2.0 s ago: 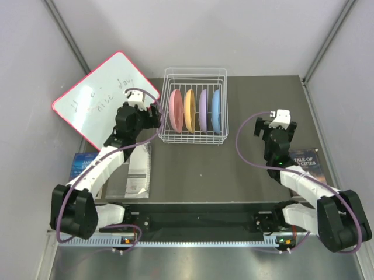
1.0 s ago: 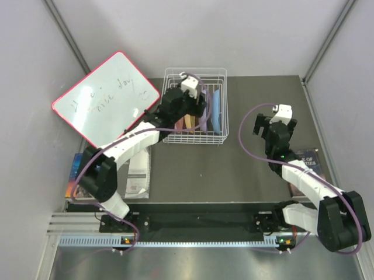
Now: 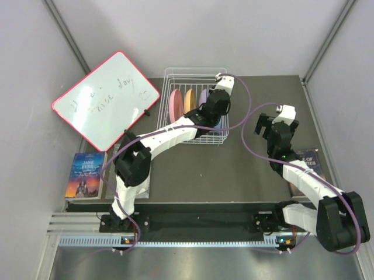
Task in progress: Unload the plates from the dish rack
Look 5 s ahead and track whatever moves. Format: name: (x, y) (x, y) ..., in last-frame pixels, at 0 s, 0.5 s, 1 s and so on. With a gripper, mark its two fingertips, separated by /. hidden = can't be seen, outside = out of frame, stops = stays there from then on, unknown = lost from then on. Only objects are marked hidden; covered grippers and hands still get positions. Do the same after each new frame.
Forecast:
white wire dish rack: (193, 106) (193, 106) (193, 106) (193, 106) (194, 105) (200, 103) stops
blue plate: (216, 111) hidden hidden (216, 111) (216, 111) (216, 111) (219, 108) (217, 95) (217, 86) (224, 97) (236, 109)
pink plate: (176, 110) (176, 110) (176, 110) (176, 110) (176, 110) (181, 104) stops
robot's left gripper: (219, 99)/(223, 100) (216, 100)/(222, 101) (220, 102)/(229, 105) (216, 103)/(224, 106) (215, 104)/(223, 106) (211, 105)/(211, 105) (210, 103)/(211, 103) (209, 92)/(210, 92) (207, 73)/(208, 73) (202, 88)/(203, 88) (218, 101)/(219, 101)
robot's right gripper: (262, 121)/(283, 126) (262, 121)/(283, 126) (261, 122)/(282, 126) (261, 122)/(282, 127) (261, 123)/(281, 127) (261, 123)/(281, 127) (260, 124)/(280, 129) (260, 125)/(280, 129) (257, 115)/(278, 118) (260, 105)/(275, 108) (252, 110)/(264, 111)

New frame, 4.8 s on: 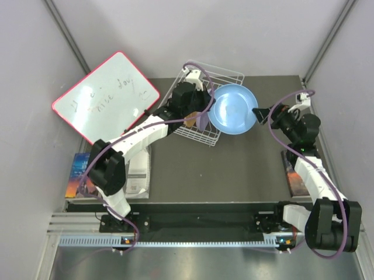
white wire dish rack: (200, 101) (200, 101) (200, 101) (200, 101) (200, 101) (200, 101) (200, 101) (200, 101) (212, 105) (209, 103) (206, 102)
blue plate: (233, 109) (240, 110) (267, 115) (271, 121) (268, 125) (267, 127) (268, 127) stops
purple plate: (205, 109) (205, 109) (206, 110) (210, 111) (212, 111) (212, 111) (212, 111) (212, 111) (217, 112) (211, 92) (215, 82)
yellow plate: (193, 105) (193, 105) (193, 105) (193, 105) (193, 105) (193, 105) (193, 105) (193, 105) (202, 108) (198, 106) hidden
pink plate: (181, 101) (181, 101) (181, 101) (181, 101) (181, 101) (181, 101) (181, 101) (181, 101) (192, 101) (188, 98) (185, 97)
robot's left gripper: (213, 100)/(214, 100) (220, 100)/(221, 100) (210, 99)/(223, 101) (194, 98)/(209, 101) (195, 100)/(209, 103) (205, 104)/(219, 111) (210, 110)/(224, 119) (208, 116)/(213, 119) (203, 109)/(204, 109) (202, 95)/(202, 95) (191, 80)/(191, 80)
robot's right gripper: (254, 108)/(268, 110) (257, 111)/(258, 111) (291, 116)/(291, 116) (286, 129)/(286, 129) (280, 126)/(286, 133) (287, 122)/(297, 131) (290, 121)/(301, 130) (289, 123)/(300, 131) (288, 124)/(299, 133) (283, 123)/(293, 131) (271, 121)/(283, 127)

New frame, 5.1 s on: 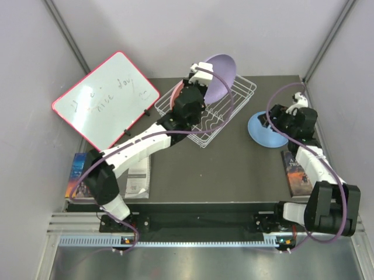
purple plate: (217, 79) (228, 107) (233, 113) (262, 107) (268, 119) (270, 122) (270, 125) stops
robot's left gripper: (194, 78)/(195, 78) (206, 103)/(206, 103) (212, 108)/(212, 108) (187, 104)/(204, 107) (177, 97)/(195, 102) (174, 97)/(191, 103) (174, 98)/(192, 103) (179, 102)/(192, 106) (184, 102)/(185, 103) (188, 103)/(189, 103) (184, 97)/(185, 98)
robot's right gripper: (260, 117)/(272, 120) (250, 111)/(262, 112) (248, 114)/(250, 114) (280, 115)/(280, 115) (284, 129)/(285, 129) (283, 130)/(286, 132) (283, 127)/(295, 136) (289, 122)/(303, 131) stops

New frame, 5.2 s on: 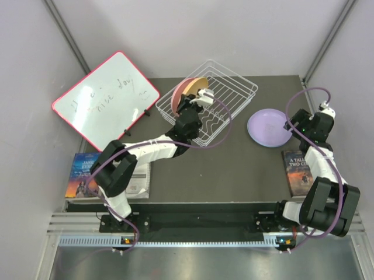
yellow plate: (193, 95) (208, 95) (220, 110) (227, 113) (233, 113) (266, 111) (270, 121) (270, 127) stops
robot's left gripper: (184, 95)/(185, 95) (184, 83)/(185, 83) (200, 98)/(200, 98) (207, 101)/(207, 101) (202, 99)/(211, 103) (177, 92)/(197, 98) (162, 94)/(181, 97) (161, 97)/(179, 100) (166, 94)/(176, 96) (171, 96)/(171, 96) (170, 89)/(170, 89)
robot's right gripper: (287, 122)/(301, 131) (279, 119)/(292, 127) (250, 112)/(262, 115) (243, 113)/(248, 114) (251, 113)/(251, 113) (288, 122)/(288, 122) (289, 133)/(289, 133) (285, 131)/(293, 136) (289, 117)/(304, 126) stops

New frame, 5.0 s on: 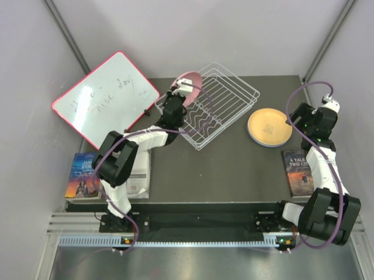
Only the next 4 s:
pink plate: (185, 91) (196, 88) (217, 100) (228, 109) (267, 105) (277, 120) (271, 125) stops
robot's left gripper: (170, 90)/(170, 90) (174, 84)/(174, 84) (197, 101)/(197, 101) (200, 106)/(200, 106) (181, 103)/(199, 108) (156, 127)/(175, 129) (148, 130)/(168, 131) (143, 132)/(164, 132) (141, 133)/(162, 133)
robot's right gripper: (291, 116)/(306, 125) (281, 115)/(297, 123) (242, 113)/(256, 114) (239, 111)/(239, 111) (295, 114)/(296, 114) (291, 131)/(291, 131) (282, 129)/(291, 135) (293, 117)/(310, 127) (270, 122)/(290, 125)

